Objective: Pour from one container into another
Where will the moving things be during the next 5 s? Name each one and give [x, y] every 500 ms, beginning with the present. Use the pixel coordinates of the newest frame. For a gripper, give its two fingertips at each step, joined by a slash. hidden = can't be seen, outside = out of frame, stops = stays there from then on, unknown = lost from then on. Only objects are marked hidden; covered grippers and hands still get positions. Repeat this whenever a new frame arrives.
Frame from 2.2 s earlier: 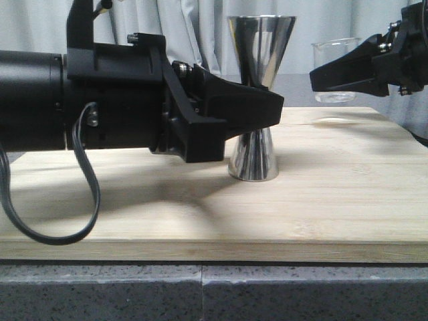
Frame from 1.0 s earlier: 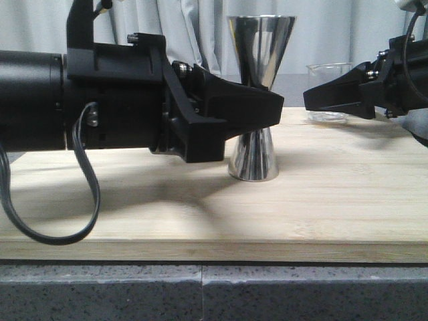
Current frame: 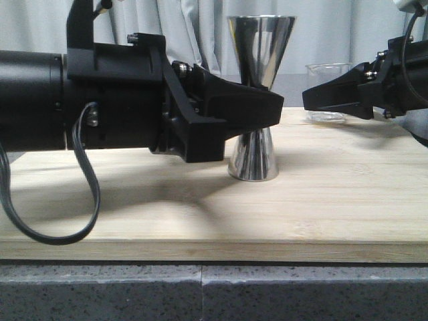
steel double-cone jigger: [259, 98] [259, 98] [259, 98] [259, 98] [259, 98] [259, 96] [262, 87] [264, 79] [241, 69] [209, 63] [194, 62]
robot's left gripper: [274, 103]/[284, 106] [274, 103]/[284, 106] [274, 103]/[284, 107] [274, 103]/[284, 107] [274, 103]/[284, 107] [274, 103]/[284, 107] [274, 103]/[284, 107] [276, 97]/[286, 100] [260, 81]/[270, 84] [219, 67]/[226, 70] [208, 72]/[216, 74]
robot's right gripper: [307, 102]/[319, 97] [307, 104]/[319, 98] [308, 112]/[323, 105] [305, 104]/[324, 98] [303, 99]/[323, 95] [304, 81]/[325, 77] [310, 42]/[331, 38] outside outside outside outside

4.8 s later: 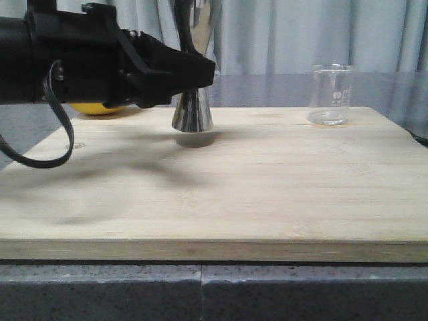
steel double-cone jigger: [195, 62] [192, 62] [190, 72] [189, 82] [188, 83] stops
robot's left gripper: [209, 69]/[217, 71] [206, 70]/[214, 71] [205, 76]/[212, 77] [202, 86]/[210, 87] [202, 87]/[209, 89] stops

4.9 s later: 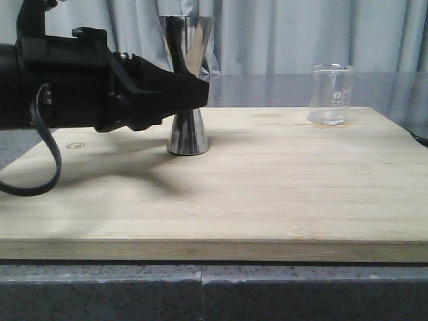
robot's left gripper: [201, 90]/[209, 92] [201, 90]/[209, 92] [201, 90]/[210, 92] [200, 89]/[213, 92] [198, 87]/[219, 93] [196, 90]/[221, 97] [190, 83]/[215, 92] [186, 91]/[210, 101] [169, 75]/[194, 86] [144, 76]/[169, 86] outside

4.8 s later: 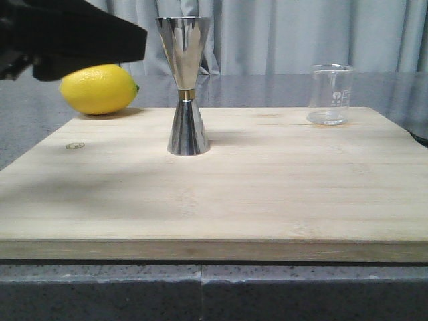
robot's left gripper: [116, 34]/[143, 38] outside outside stops

